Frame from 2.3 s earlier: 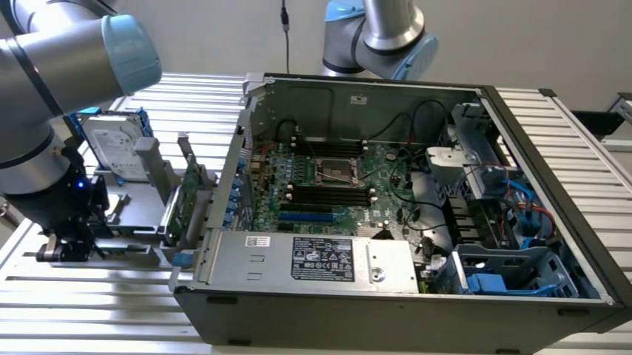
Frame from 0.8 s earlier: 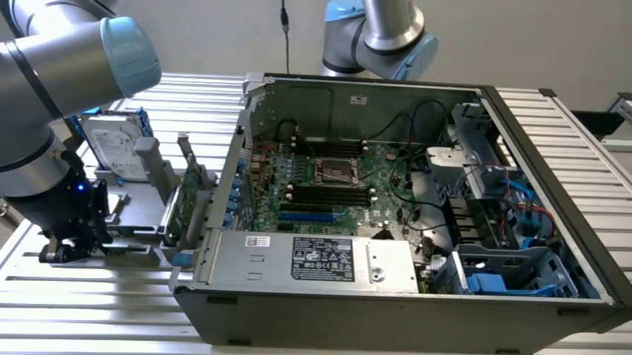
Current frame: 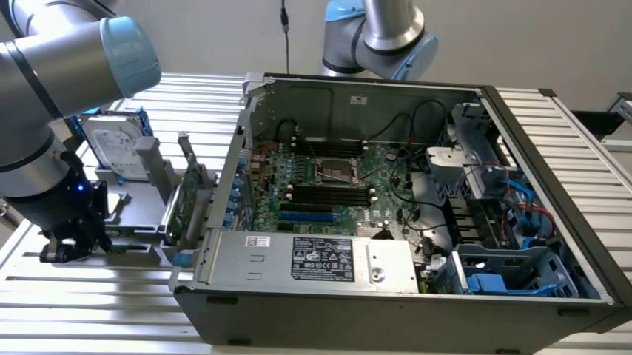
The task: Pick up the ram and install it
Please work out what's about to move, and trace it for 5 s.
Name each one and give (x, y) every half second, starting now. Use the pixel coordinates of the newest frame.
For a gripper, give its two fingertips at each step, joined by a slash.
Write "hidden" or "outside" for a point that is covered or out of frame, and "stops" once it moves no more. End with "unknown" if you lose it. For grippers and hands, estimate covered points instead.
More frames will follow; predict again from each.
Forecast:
green RAM stick: (101, 248) (101, 248) (101, 247) (101, 247) (100, 247) (100, 247) (98, 246) (97, 244) (95, 242) (91, 238) (86, 232)
gripper: (103, 246)/(99, 253) (102, 249)/(101, 251) (102, 249)/(101, 251) (102, 248)/(101, 251) (102, 248)/(101, 251) (102, 248)/(100, 250) (100, 246)/(99, 249) (99, 245)/(98, 247) (97, 243)/(95, 245) (93, 239)/(92, 241) (88, 232)/(86, 235)

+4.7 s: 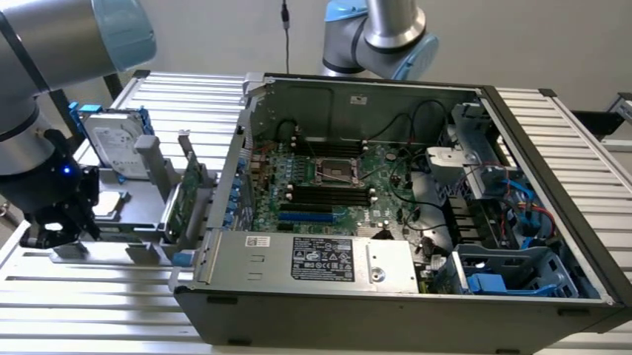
green RAM stick: (89, 236) (84, 230) (81, 222) (81, 211) (82, 201) (82, 190) (89, 177) (95, 164) (103, 151) (117, 139) (130, 127)
gripper: (91, 236)/(90, 239) (86, 229)/(84, 231) (81, 219)/(79, 222) (78, 209)/(77, 211) (80, 197)/(78, 200) (86, 185)/(84, 188) (93, 172)/(91, 175) (101, 158)/(99, 160) (109, 143)/(107, 145) (118, 126)/(116, 129) (131, 115)/(130, 117)

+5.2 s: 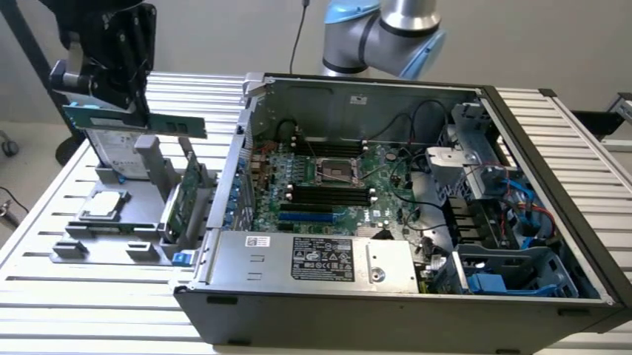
green RAM stick: (135, 122) (159, 121) (184, 122) (210, 124) (228, 126) (246, 128) (265, 130) (282, 133) (299, 136) (310, 137) (313, 134)
gripper: (140, 114)/(139, 116) (164, 113)/(162, 115) (187, 115)/(186, 118) (213, 118)/(212, 120) (231, 120)/(231, 122) (245, 122)/(245, 125) (264, 126)/(264, 128) (282, 130)/(282, 132) (299, 133)/(299, 135) (310, 136)/(310, 138) (313, 133)/(313, 135)

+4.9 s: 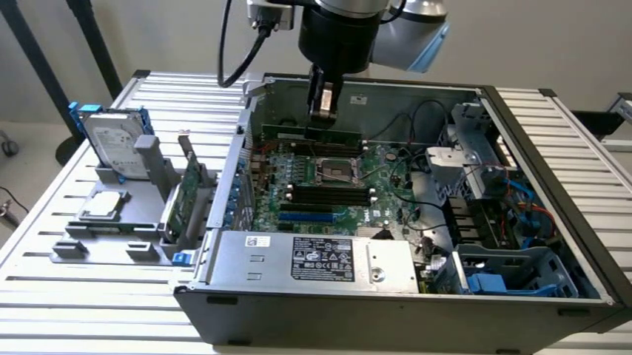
green RAM stick: (312, 135) (316, 129) (323, 124) (331, 123) (338, 125) (339, 129) (339, 130) (339, 131) (339, 131) (338, 135) (338, 140)
gripper: (312, 134)/(312, 136) (316, 128)/(316, 130) (322, 123)/(322, 125) (333, 121)/(333, 123) (338, 124)/(338, 126) (339, 127)/(339, 128) (338, 130)/(338, 132) (339, 130)/(338, 132) (339, 130)/(338, 132) (339, 131)/(339, 132) (339, 138)/(339, 140)

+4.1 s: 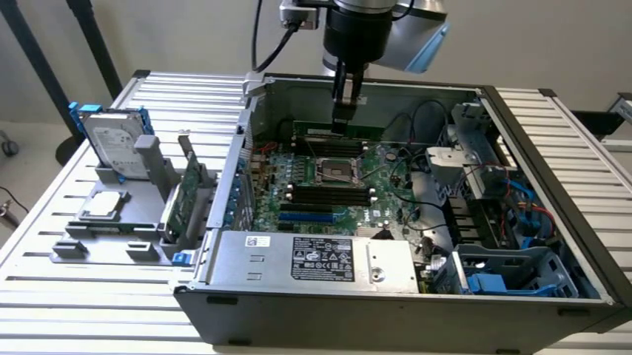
green RAM stick: (339, 131) (338, 136) (338, 141) (337, 146) (336, 151) (336, 155) (335, 159) (336, 162) (338, 165) (337, 169) (337, 173)
gripper: (339, 130)/(338, 132) (339, 132)/(339, 133) (339, 140)/(339, 142) (338, 145)/(338, 147) (337, 150)/(337, 152) (336, 155)/(336, 156) (335, 159)/(335, 161) (334, 162)/(334, 164) (337, 165)/(337, 166) (337, 169)/(337, 170) (337, 173)/(337, 175)

